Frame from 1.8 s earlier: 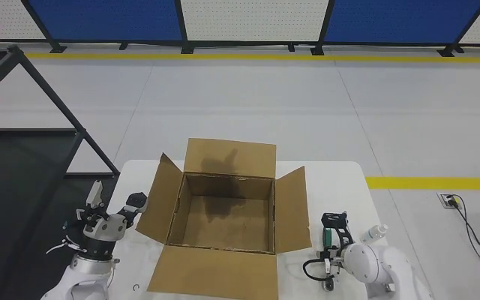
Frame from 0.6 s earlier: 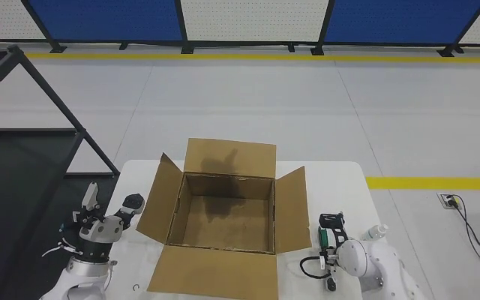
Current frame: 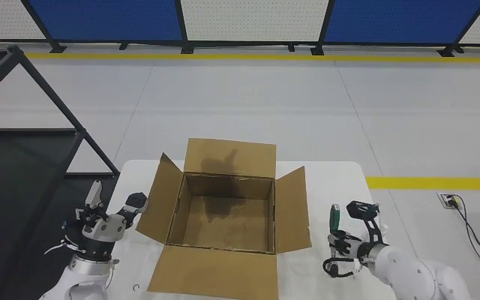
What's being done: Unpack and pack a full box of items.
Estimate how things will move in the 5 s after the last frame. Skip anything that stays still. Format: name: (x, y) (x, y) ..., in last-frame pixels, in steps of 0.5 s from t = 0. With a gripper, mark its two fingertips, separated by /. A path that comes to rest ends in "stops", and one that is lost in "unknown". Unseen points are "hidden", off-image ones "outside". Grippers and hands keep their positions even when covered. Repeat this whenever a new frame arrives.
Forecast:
green-handled ratchet wrench: (335, 239) (337, 204) (302, 191) (279, 191) (245, 202) (237, 207) (230, 212) hidden hidden hidden hidden
robot's left gripper: (143, 196)/(93, 182) (141, 196)/(89, 184) (135, 196)/(80, 186) (118, 194)/(56, 187) (116, 195)/(55, 187) (110, 200)/(47, 192) (111, 200)/(48, 193) (110, 202)/(47, 195) (110, 201)/(48, 195) (110, 202)/(48, 195) (122, 199)/(64, 190)
robot's right gripper: (330, 237)/(333, 238) (332, 201)/(335, 201) (286, 189)/(289, 189) (281, 188)/(284, 187) (235, 198)/(237, 196) (226, 204)/(229, 201) (222, 212)/(225, 209) (227, 219)/(229, 216) (228, 225)/(232, 220) (223, 222)/(234, 209) (214, 201)/(225, 188)

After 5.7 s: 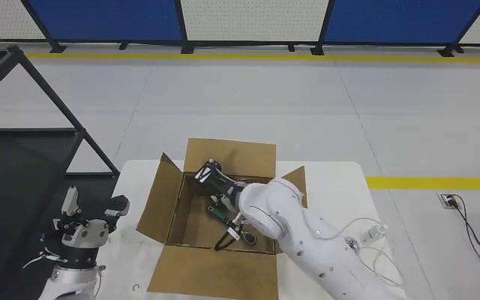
cylindrical metal part: (349, 247) (349, 247) (349, 247) (349, 247) (349, 247) (349, 247) (346, 236) (343, 223) (342, 206) (339, 199) (343, 200)
robot's left gripper: (125, 198)/(68, 189) (131, 198)/(77, 187) (153, 196)/(106, 181) (158, 194)/(113, 177) (143, 188)/(88, 175) (140, 191)/(83, 180) (140, 192)/(85, 180) (139, 193)/(84, 182) (132, 194)/(74, 184) (136, 193)/(79, 182) (138, 189)/(83, 178)
robot's right gripper: (212, 199)/(226, 182) (249, 213)/(287, 185) (302, 232)/(355, 218) (338, 261)/(391, 264) (339, 268)/(391, 276) (323, 257)/(369, 263) (327, 247)/(362, 254) (341, 238)/(352, 240) (340, 228)/(340, 228) (343, 221)/(343, 221) (308, 206)/(308, 206)

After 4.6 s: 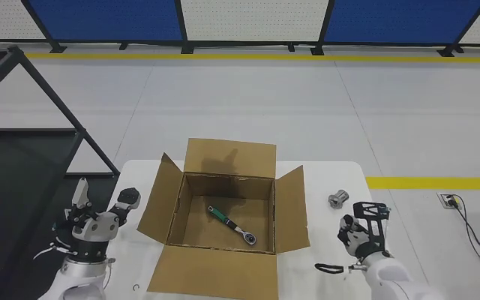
cylindrical metal part: (338, 199) (344, 200) (345, 202) (346, 204) (347, 205) (348, 206) (349, 208) (349, 208) (346, 205) (346, 203) (351, 184)
robot's left gripper: (136, 191)/(78, 181) (138, 189)/(83, 178) (138, 188)/(83, 177) (132, 191)/(73, 182) (133, 195)/(74, 186) (144, 195)/(91, 184) (142, 196)/(89, 185) (149, 195)/(99, 182) stops
robot's right gripper: (341, 219)/(342, 219) (298, 206)/(298, 206) (273, 204)/(274, 204) (297, 188)/(332, 183) (315, 169)/(358, 176) (317, 170)/(357, 183) (334, 178)/(372, 198) (337, 190)/(373, 211) (336, 198)/(360, 212) (336, 201)/(354, 211) (342, 183)/(355, 192)

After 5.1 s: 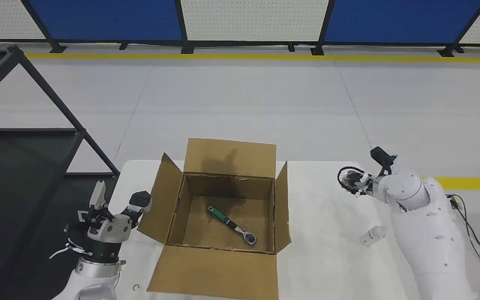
cylindrical metal part: (353, 179) (336, 165) (327, 164) (283, 164) hidden hidden hidden hidden hidden hidden hidden
robot's left gripper: (147, 194)/(97, 182) (145, 195)/(91, 184) (142, 196)/(86, 188) (138, 199)/(81, 191) (134, 201)/(74, 194) (132, 200)/(72, 194) (124, 200)/(57, 197) (114, 199)/(42, 198) (116, 200)/(45, 198) (119, 202)/(49, 199) (119, 202)/(50, 199)
robot's right gripper: (343, 177)/(354, 186) (326, 163)/(336, 168) (316, 162)/(328, 167) (274, 161)/(278, 167) (231, 193)/(244, 188) (229, 195)/(244, 189) (225, 213)/(240, 202) (230, 213)/(244, 203) (232, 214)/(246, 205) (227, 212)/(244, 202) (218, 211)/(245, 195)

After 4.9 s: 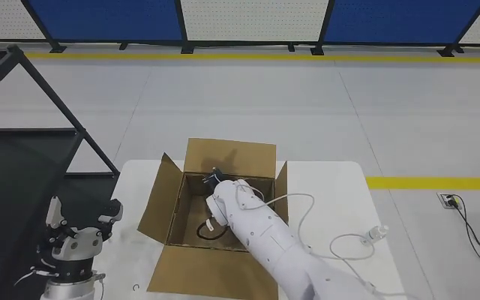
small white bottle: (374, 234) (374, 234) (374, 234) (374, 234) (374, 234) hidden (374, 234) (374, 234) (374, 234) (358, 219) (331, 193)
robot's left gripper: (119, 202)/(49, 199) (123, 200)/(56, 197) (127, 200)/(61, 194) (136, 199)/(73, 192) (141, 202)/(80, 194) (156, 198)/(102, 185) (169, 195)/(120, 179) (173, 194)/(127, 176) (167, 194)/(119, 178) (163, 194)/(114, 179) (151, 193)/(95, 181)
robot's right gripper: (220, 214)/(248, 197) (207, 201)/(237, 180) (201, 201)/(236, 174) (204, 209)/(242, 179) (199, 191)/(239, 163) (284, 180)/(335, 159) (370, 222)/(426, 231) (367, 239)/(415, 253) (357, 231)/(399, 242) (373, 222)/(382, 225) (356, 192)/(366, 191)

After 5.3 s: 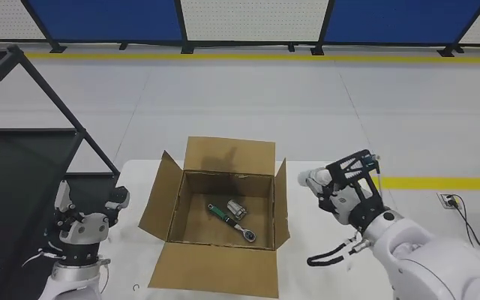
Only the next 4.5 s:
small white bottle: (314, 178) (250, 189) (250, 208) hidden hidden hidden hidden (254, 209) stops
robot's left gripper: (126, 189)/(59, 183) (104, 195)/(30, 194) (111, 196)/(40, 192) (111, 197)/(40, 193) (111, 197)/(41, 194) (115, 197)/(46, 193) (119, 195)/(51, 190) (116, 194)/(46, 190) (117, 195)/(48, 189) (120, 196)/(62, 182)
robot's right gripper: (311, 178)/(321, 173) (238, 188)/(246, 181) (242, 203)/(249, 197) (246, 209)/(253, 204) (241, 214)/(257, 202) (239, 209)/(258, 196) (215, 217)/(259, 181) (253, 185)/(294, 167) (254, 187)/(294, 171) (267, 194)/(298, 194)

